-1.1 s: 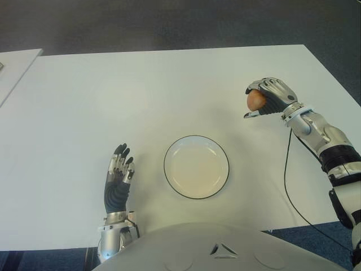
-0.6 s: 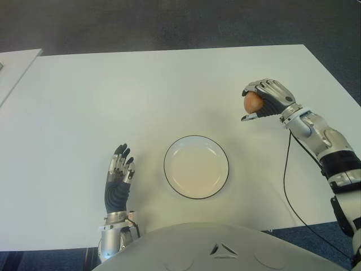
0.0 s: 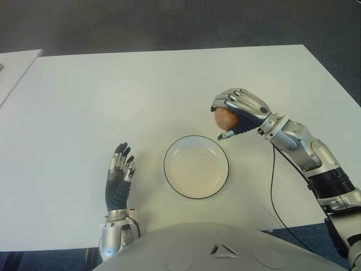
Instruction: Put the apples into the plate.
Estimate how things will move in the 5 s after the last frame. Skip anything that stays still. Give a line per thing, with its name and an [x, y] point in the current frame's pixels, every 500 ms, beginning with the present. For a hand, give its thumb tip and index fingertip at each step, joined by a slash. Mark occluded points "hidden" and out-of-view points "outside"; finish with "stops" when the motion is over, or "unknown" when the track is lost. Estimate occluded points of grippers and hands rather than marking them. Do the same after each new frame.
red-yellow apple: [228, 117] [208, 133] [199, 150] [195, 164] [198, 169] [200, 169] [202, 168] [204, 167] hidden [204, 163] [204, 167]
right robot hand: [219, 139]/[212, 110] [203, 159]/[190, 128] [199, 177]/[180, 148] [199, 191]/[175, 164] [202, 196]/[179, 169] [201, 196]/[181, 170] [199, 196]/[181, 169] [197, 196]/[182, 169] [194, 203]/[167, 164] [194, 198]/[167, 155] [203, 167]/[181, 119]

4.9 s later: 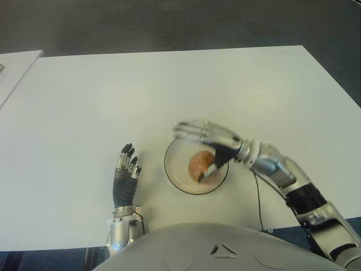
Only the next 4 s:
left robot hand: [138, 161]/[127, 145] [136, 161]/[125, 146] [134, 160]/[123, 145] [133, 161]/[122, 145] [132, 162]/[123, 146] [135, 159]/[126, 144] [136, 157]/[128, 141] [136, 157]/[130, 140] [139, 156]/[135, 140]
right robot hand: [199, 181]/[174, 129] [216, 123]/[207, 88] [231, 115]/[228, 95] [240, 116]/[237, 103] [248, 129]/[241, 118] [243, 135]/[237, 121] [242, 136]/[237, 122] stops

